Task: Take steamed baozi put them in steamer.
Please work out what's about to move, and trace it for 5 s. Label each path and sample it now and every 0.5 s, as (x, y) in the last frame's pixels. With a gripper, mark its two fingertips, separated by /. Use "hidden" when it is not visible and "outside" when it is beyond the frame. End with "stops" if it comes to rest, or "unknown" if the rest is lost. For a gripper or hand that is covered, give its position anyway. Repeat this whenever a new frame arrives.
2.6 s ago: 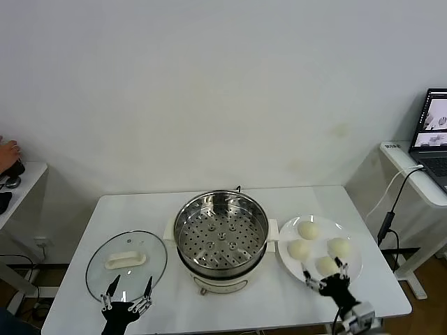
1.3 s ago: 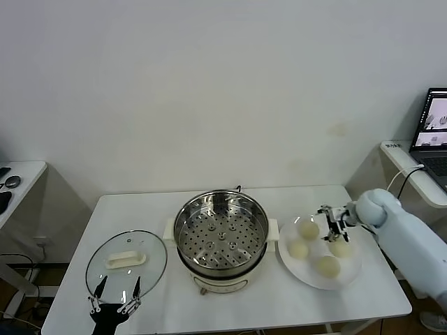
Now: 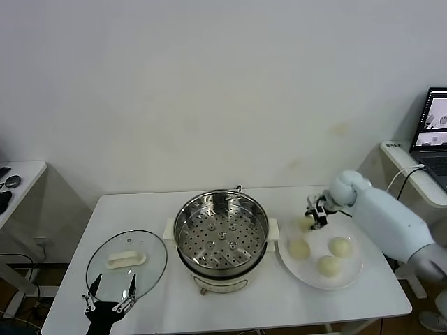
white steamed baozi: (307, 224) (276, 191) (231, 191) (215, 209) (217, 211) stops
white steamed baozi: (299, 249) (299, 249) (299, 249) (299, 249) (299, 249) (299, 249) (299, 249) (299, 249) (299, 249) (299, 248) (284, 229)
robot's left gripper: (101, 273)/(134, 274) (100, 269)/(133, 270) (93, 268)/(126, 268) (92, 267)/(125, 267) (90, 267)/(124, 266) (87, 261)/(121, 261) (91, 261)/(125, 261) (89, 264)/(124, 264) (85, 265)/(120, 266) (84, 265)/(119, 265) (90, 261)/(124, 262)
robot's right gripper: (304, 214)/(308, 225) (270, 170)/(276, 183) (213, 196)/(226, 206) (208, 212)/(224, 216) (206, 212)/(230, 216) (219, 187)/(241, 204) (283, 194)/(296, 218) (307, 225)/(317, 249) (295, 234)/(304, 257) (293, 243)/(298, 256) (299, 223)/(304, 235)

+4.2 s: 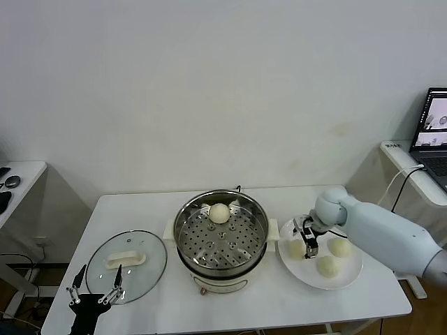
white steamed baozi: (299, 249) (298, 248) (274, 217) (245, 197) (203, 220) (196, 231) stops
robot's left gripper: (85, 265)/(119, 265) (85, 265)/(120, 265) (93, 258)/(127, 259) (89, 255)/(123, 256) (85, 254)/(120, 255) (84, 254)/(119, 255) (86, 253)/(120, 254) (92, 254)/(126, 256) (90, 259)/(124, 260) (86, 260)/(121, 261) (84, 260)/(119, 261)
robot's right gripper: (293, 238)/(302, 258) (294, 242)/(299, 253) (292, 202)/(297, 215) (236, 194)/(239, 209) (202, 217)/(205, 231) (195, 223)/(198, 242) (203, 208)/(208, 234) (276, 207)/(289, 232) (324, 237)/(338, 263) (330, 251)/(342, 276) (321, 254)/(330, 275)

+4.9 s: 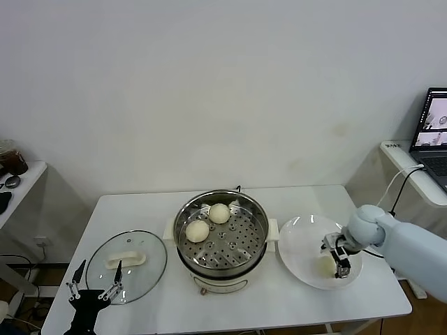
white steamed baozi: (328, 266) (323, 248) (318, 230) (274, 213) (233, 232) (217, 243) (217, 247) stops
robot's left gripper: (84, 260)/(119, 261) (83, 260)/(118, 260) (85, 256)/(120, 256) (82, 255)/(118, 255) (79, 253)/(114, 253) (76, 254)/(112, 254) (76, 254)/(112, 254) (78, 253)/(114, 253) (83, 254)/(118, 255) stops
robot's right gripper: (321, 253)/(331, 277) (322, 256)/(329, 271) (311, 222)/(318, 238) (252, 190)/(264, 206) (212, 230)/(230, 239) (207, 246)/(227, 251) (204, 239)/(233, 244) (242, 197)/(264, 216) (313, 206)/(324, 230) (342, 229)/(352, 253) (339, 237)/(348, 259)

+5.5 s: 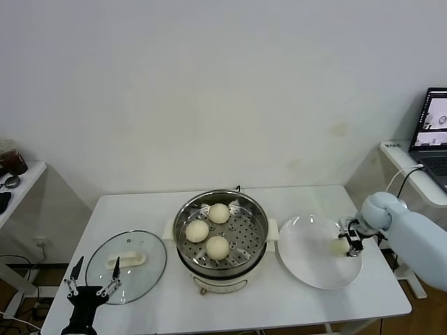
white steamed baozi: (339, 247) (340, 236) (291, 209) (251, 213) (239, 225) (238, 228) stops
robot's left gripper: (82, 257)/(117, 257) (83, 254)/(118, 255) (86, 249)/(121, 250) (84, 246)/(118, 246) (81, 246)/(116, 246) (81, 246)/(116, 246) (81, 245)/(116, 245) (82, 245)/(117, 244) (80, 244)/(116, 246) (80, 248)/(103, 262) (110, 256)/(117, 273)
robot's right gripper: (339, 241)/(344, 256) (338, 231)/(343, 244) (292, 192)/(295, 207) (247, 207)/(251, 223) (240, 218)/(243, 233) (238, 213)/(241, 238) (236, 197)/(238, 225) (244, 170)/(233, 198) (283, 181)/(259, 202) (356, 226)/(324, 234) (372, 254)/(340, 259)

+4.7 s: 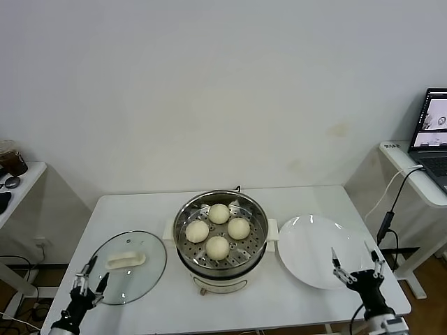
glass lid with white handle: (126, 267) (126, 267) (126, 267) (125, 266) (120, 263) (126, 253) (160, 239) (194, 225) (218, 227) (222, 229) (222, 229)
robot's left gripper: (95, 256)/(108, 272) (115, 252)/(121, 269) (122, 240)/(126, 256) (123, 239)/(125, 248) (122, 240)/(123, 242) (97, 225)/(99, 227) (125, 195)/(127, 197) (187, 193)/(188, 195) (221, 197)/(221, 199) stops
robot's right gripper: (368, 240)/(336, 245) (370, 260)/(338, 264) (368, 268)/(336, 272) (366, 269)/(334, 274) (363, 268)/(332, 273) (356, 266)/(325, 273) (345, 267)/(315, 273) (337, 269)/(308, 276) (334, 270)/(306, 278) (331, 272)/(303, 280) (329, 273)/(301, 281)

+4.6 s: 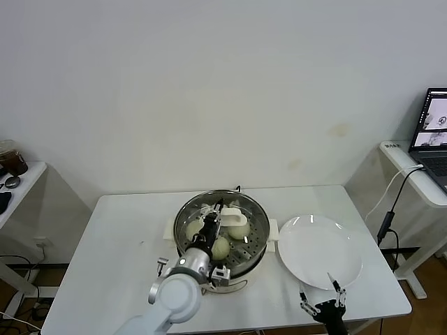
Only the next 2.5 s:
robot's left gripper: (222, 200)/(222, 203) (221, 200)/(221, 203) (221, 199)/(221, 207) (209, 204)/(223, 225) (157, 238)/(191, 250) (126, 276)/(160, 277)
robot's right gripper: (331, 272)/(303, 281) (329, 273)/(301, 281) (328, 273)/(300, 282) (326, 273)/(299, 282) (321, 274)/(293, 284) (312, 275)/(284, 285)

